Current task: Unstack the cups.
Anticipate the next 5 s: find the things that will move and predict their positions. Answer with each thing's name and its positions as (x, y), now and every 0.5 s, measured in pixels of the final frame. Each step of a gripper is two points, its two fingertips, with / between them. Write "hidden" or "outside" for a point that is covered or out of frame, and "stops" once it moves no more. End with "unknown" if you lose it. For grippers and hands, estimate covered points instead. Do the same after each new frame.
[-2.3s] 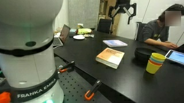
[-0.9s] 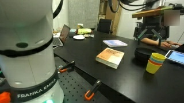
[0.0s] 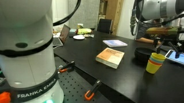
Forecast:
yellow cup: (157, 60) (157, 60) (157, 60) (157, 60) (157, 60) (156, 60) (158, 59) (161, 55) (162, 51) (162, 47) (163, 51)
blue cup: (156, 62) (156, 62) (156, 62) (156, 62) (156, 62) (156, 62) (157, 63) (158, 63) stops
orange cup: (155, 64) (155, 64) (155, 64) (155, 65) (155, 65) (155, 65) (157, 66) (157, 66) stops
yellow cup: (154, 67) (154, 67) (154, 67) (154, 67) (154, 67) (155, 67) (156, 68) stops
robot gripper: (158, 54)/(177, 58) (158, 55)/(175, 60) (158, 56)/(173, 61) (161, 58)/(168, 60) (162, 58)/(164, 60) (162, 57)/(164, 59) (163, 55)/(165, 57) (166, 51)/(168, 53) (168, 47)/(169, 49) (168, 43)/(170, 44) (171, 45)/(172, 47)

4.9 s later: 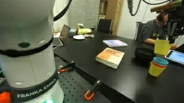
yellow cup: (162, 47) (166, 60) (170, 73) (173, 82) (171, 82) stops
robot gripper: (170, 42)/(172, 43) (173, 56)/(175, 58) (176, 69)/(178, 72) (177, 79)/(179, 82) (174, 80)/(176, 83) (175, 72)/(179, 78) (176, 61)/(183, 70) (167, 51)/(177, 58) (160, 58)/(170, 64) (159, 60)/(168, 66) (162, 63)/(165, 66)

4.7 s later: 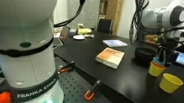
blue cup: (159, 64) (159, 64) (161, 65) (162, 64) (164, 63) (172, 57) (158, 49) (143, 57) (137, 62) stops
orange cup: (158, 67) (158, 67) (160, 68) (161, 68) (162, 68) (166, 68) stops
yellow cup: (156, 69) (157, 69) (159, 70) (160, 70) (161, 70) (164, 71) stops
robot gripper: (160, 62)/(167, 67) (163, 63)/(165, 65) (164, 62)/(166, 64) (166, 61)/(167, 63) (167, 60)/(169, 62) (176, 53)/(178, 55) (161, 45)/(163, 47) (145, 54)/(147, 56) (140, 59)/(141, 61) (143, 58)/(147, 61) (154, 57)/(164, 63)

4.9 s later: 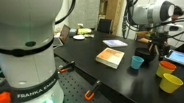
orange cup: (166, 68) (166, 68) (166, 68) (166, 68) (166, 68) (167, 68) (168, 68) (169, 63) (170, 58) (161, 55) (148, 59)
robot gripper: (151, 55)/(160, 61) (163, 61)/(175, 68) (167, 64)/(178, 70) (169, 65)/(177, 71) (171, 67)/(175, 71) (171, 66)/(173, 69) (171, 65)/(173, 68) (174, 60)/(175, 62) (175, 54)/(176, 56) (165, 51)/(167, 53) (152, 55)/(154, 57)

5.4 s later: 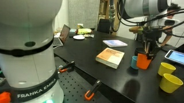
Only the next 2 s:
orange cup: (144, 62) (138, 68) (136, 69) (136, 72) (136, 72)
robot gripper: (148, 57)/(149, 60) (142, 64)/(144, 67) (139, 66)/(141, 69) (138, 64)/(143, 69) (140, 56)/(151, 62)

